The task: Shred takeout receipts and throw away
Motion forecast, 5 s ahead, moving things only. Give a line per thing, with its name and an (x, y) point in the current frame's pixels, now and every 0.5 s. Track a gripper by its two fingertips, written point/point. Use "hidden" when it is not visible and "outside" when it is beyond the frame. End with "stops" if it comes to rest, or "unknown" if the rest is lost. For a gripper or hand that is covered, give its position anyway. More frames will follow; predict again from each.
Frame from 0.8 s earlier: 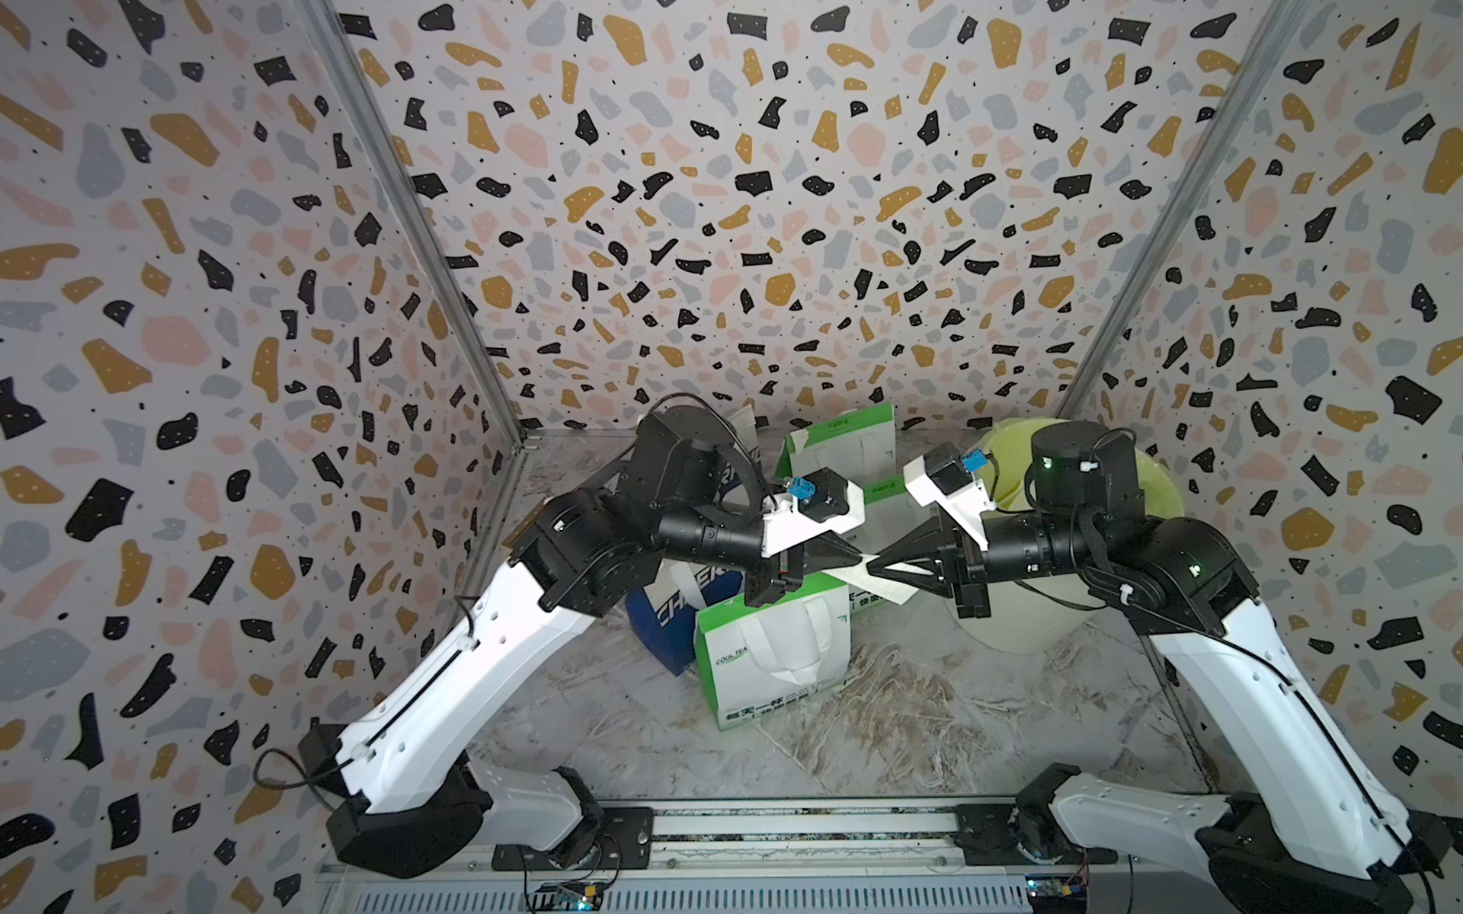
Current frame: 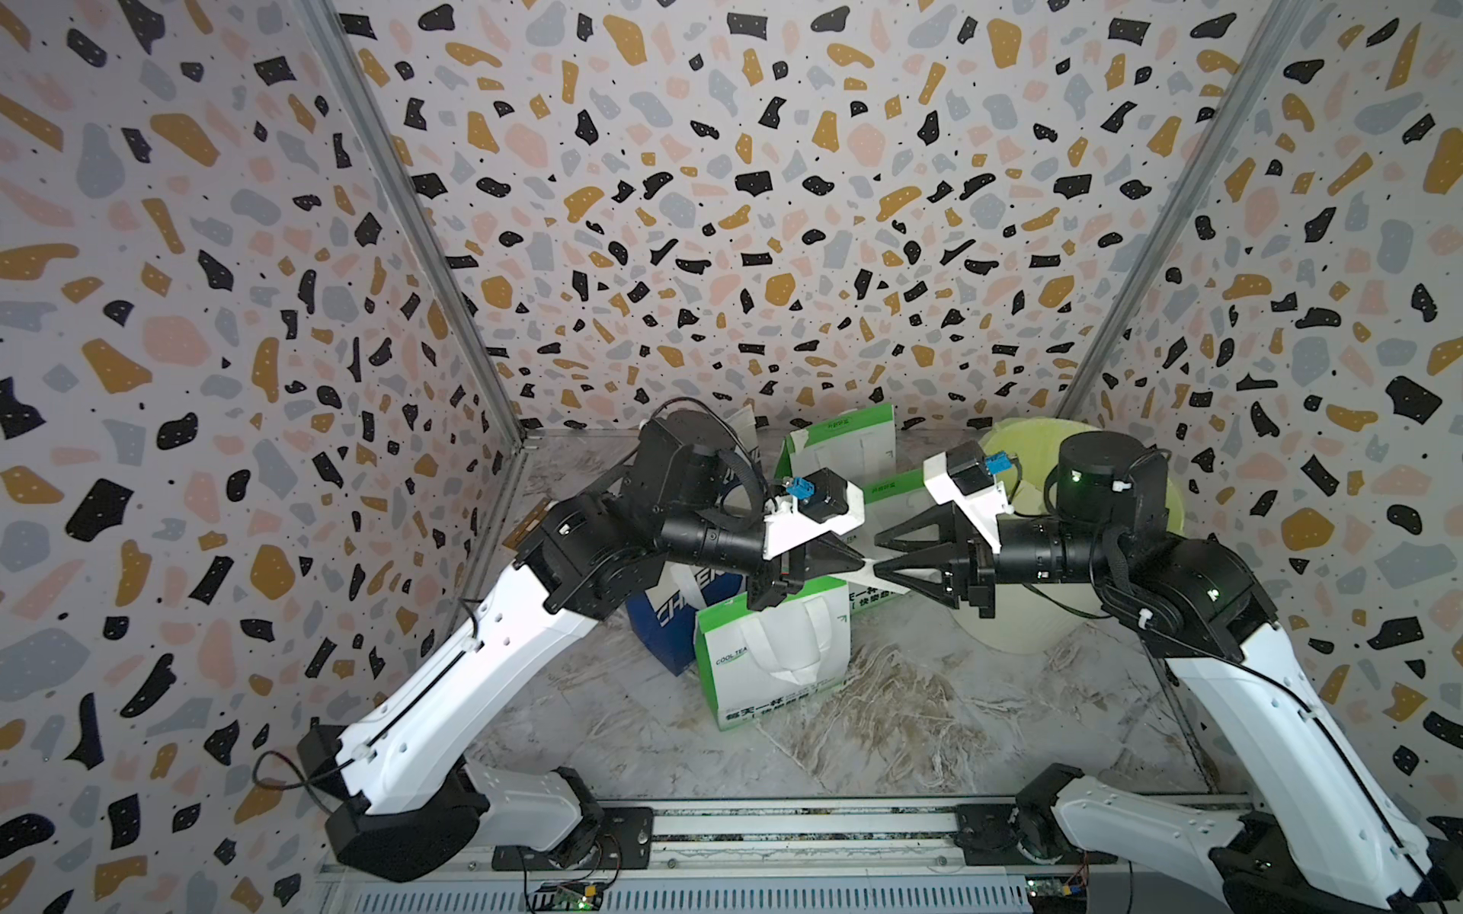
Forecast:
white paper receipt: (871, 576) (873, 574) (875, 574) (878, 576) (898, 542) (908, 525) (918, 509) (926, 495) stops
robot's left gripper: (860, 564)/(861, 565) (863, 558)/(863, 560) (865, 559)/(865, 560) (862, 555)/(863, 556) (844, 524)/(845, 526) (861, 478)/(862, 479) (931, 488)/(932, 489) (941, 474)/(942, 475) (943, 463)/(944, 464) (950, 469)/(951, 469) (947, 464)/(959, 485)
robot's right gripper: (872, 567)/(874, 541) (872, 560)/(872, 545) (868, 555)/(868, 548) (863, 547)/(863, 546) (887, 505)/(887, 505) (1068, 436)/(1069, 436) (1022, 472)/(1052, 482) (974, 472)/(987, 458) (951, 501)/(953, 487) (940, 491)/(941, 486) (940, 486)/(940, 486)

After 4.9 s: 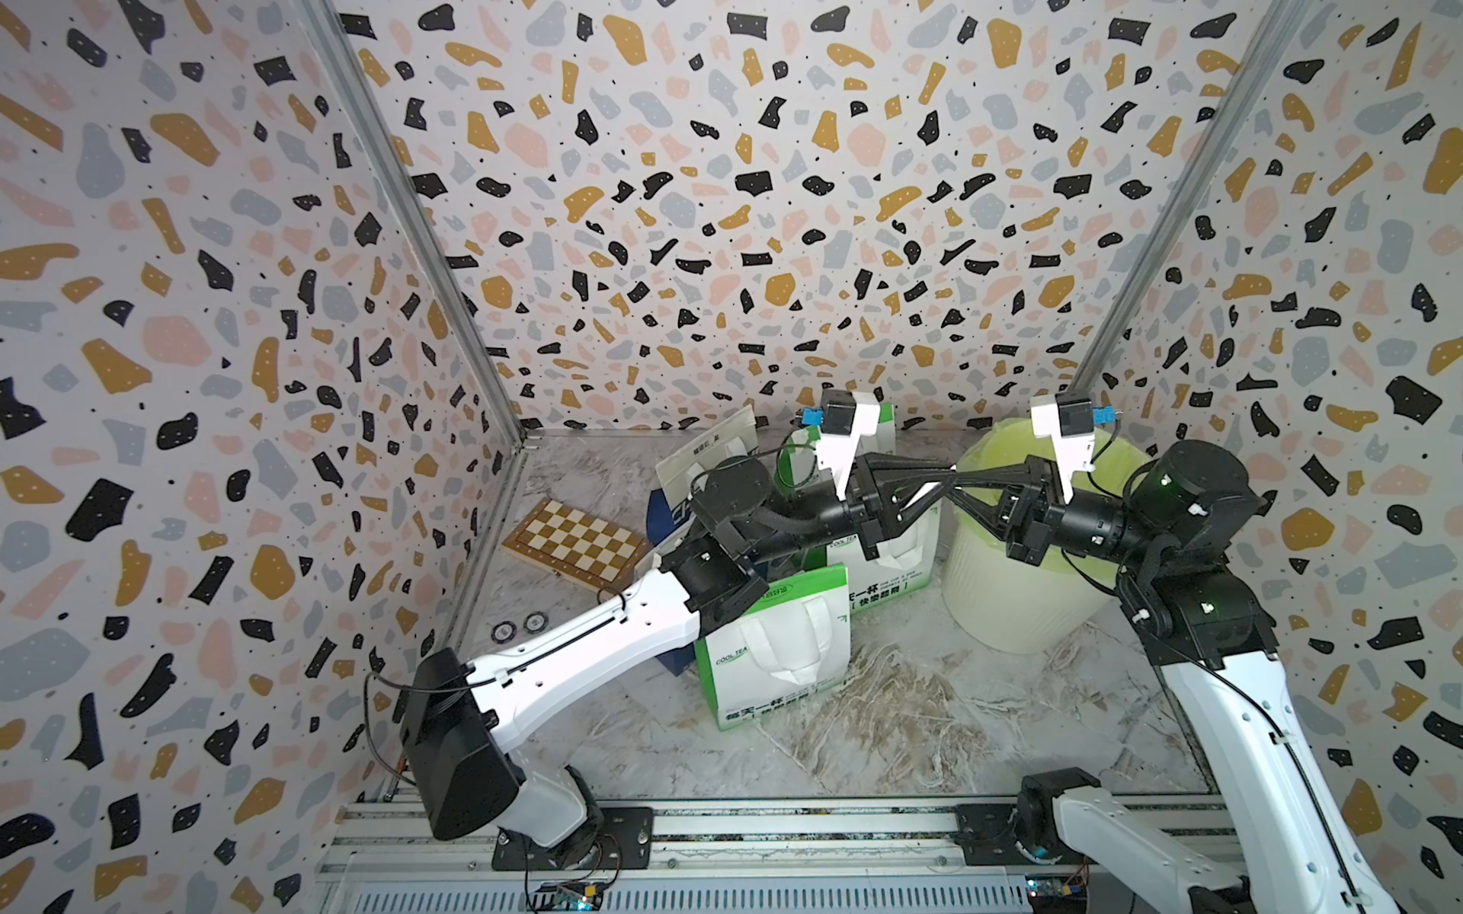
white paper receipt: (923, 496) hidden hidden hidden hidden (1027, 496) (1033, 464) (1040, 443) stops
white bin with yellow-green liner: (1054, 535) (1054, 535) (1054, 535) (1054, 535) (1054, 535) (1054, 527) (1057, 493) (1061, 471) stops
robot's left gripper: (951, 470)/(955, 478) (880, 433)/(929, 499) (651, 464)/(732, 509) (627, 513)/(703, 550) (557, 546)/(640, 566) (540, 573)/(623, 585) (565, 566)/(643, 576) (506, 533)/(577, 511) (516, 594)/(579, 573) (554, 596)/(612, 585) (560, 576)/(618, 568)
robot's right gripper: (937, 486)/(937, 486) (972, 458)/(972, 458) (1064, 490)/(1064, 491) (1033, 492)/(1067, 504) (990, 523)/(1016, 520) (994, 608)/(1027, 619) (1015, 528)/(1050, 542) (998, 533)/(1052, 546) (971, 555)/(1023, 562) (958, 562)/(1015, 565) (954, 558)/(1010, 558)

